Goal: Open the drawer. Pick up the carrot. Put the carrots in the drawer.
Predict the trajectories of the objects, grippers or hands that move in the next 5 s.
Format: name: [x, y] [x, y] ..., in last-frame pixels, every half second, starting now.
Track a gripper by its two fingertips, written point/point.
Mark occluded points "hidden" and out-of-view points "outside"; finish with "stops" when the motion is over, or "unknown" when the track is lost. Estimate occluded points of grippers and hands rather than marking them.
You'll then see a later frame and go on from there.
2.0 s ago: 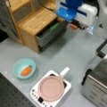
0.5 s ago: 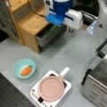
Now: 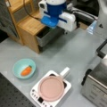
gray fabric drawer: [51, 32] [51, 32] [51, 32] [51, 32] [51, 32] [51, 32] [51, 32] [52, 32] [54, 33] [55, 33] [57, 34]
green toy vegetable: [54, 27] [54, 27] [54, 27] [54, 27] [54, 27] [54, 27] [54, 27] [56, 28] [58, 29] [59, 31] [63, 33]
gripper: [52, 27]/[64, 33] [56, 25]/[68, 30] [61, 23]/[72, 28] [59, 23]/[70, 27] [57, 23]/[68, 27] [55, 25]/[66, 30] [55, 28]/[66, 32] [56, 29]/[68, 34] [60, 32]/[72, 37] [61, 33]/[73, 38] [65, 35]/[77, 40]

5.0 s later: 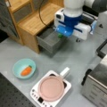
gripper: [65, 35]/[77, 40] [66, 36]/[78, 42] [66, 35]/[78, 41] [65, 31]/[77, 37] [61, 32]/[74, 39] [52, 37]/[64, 44] [42, 41]/[54, 48] [33, 45]/[44, 53] [26, 50]/[37, 58] [27, 54]/[37, 62] [24, 56]/[34, 63]

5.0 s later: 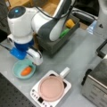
gripper: [24, 56]/[34, 63] [23, 56]/[33, 63] [21, 60]/[31, 67] [21, 61]/[31, 69] [21, 63]/[31, 71] [21, 64]/[31, 72] [21, 65]/[31, 72] [21, 66]/[31, 73] stops

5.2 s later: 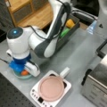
orange toy carrot: [26, 71] [25, 71] [25, 71] [24, 69] [24, 69] [25, 67] [27, 66] [29, 64] [32, 61] [34, 58] [35, 58]
gripper: [22, 68]/[30, 73] [24, 70]/[29, 73] [24, 70]/[28, 73] [23, 67]/[28, 70] [23, 67]/[28, 70] [24, 65]/[28, 69] [26, 64]/[31, 67] [29, 62]/[33, 65] [31, 59]/[36, 63] [34, 56]/[39, 59] [34, 56]/[39, 59]

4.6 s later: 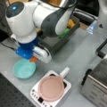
orange toy carrot: [35, 58] [35, 58] [35, 58] [35, 58] [35, 58] [35, 58] [35, 58] [36, 58] [38, 56] [38, 53] [40, 50]
gripper: [34, 56]/[39, 59] [34, 56]/[39, 59] [34, 56]/[39, 59] [34, 56]/[39, 59] [34, 56]/[39, 59] [34, 56]/[39, 59] [34, 57]/[40, 59] [34, 58]/[40, 56] [35, 56]/[42, 53] [36, 54]/[41, 51] [37, 51]/[42, 48]

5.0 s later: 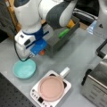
orange toy carrot: [40, 50] [42, 48] [43, 45] [43, 44] [44, 41] [46, 40] [48, 39] [51, 38] [54, 37] [54, 37] [53, 36]
gripper: [37, 51]/[42, 48] [39, 49]/[43, 45] [40, 46]/[45, 42] [41, 46]/[45, 42] [41, 43]/[45, 39] [40, 43]/[44, 39] [43, 42]/[47, 38] [49, 39]/[52, 35] [51, 39]/[55, 36] [50, 38]/[54, 35] [50, 38]/[54, 34]

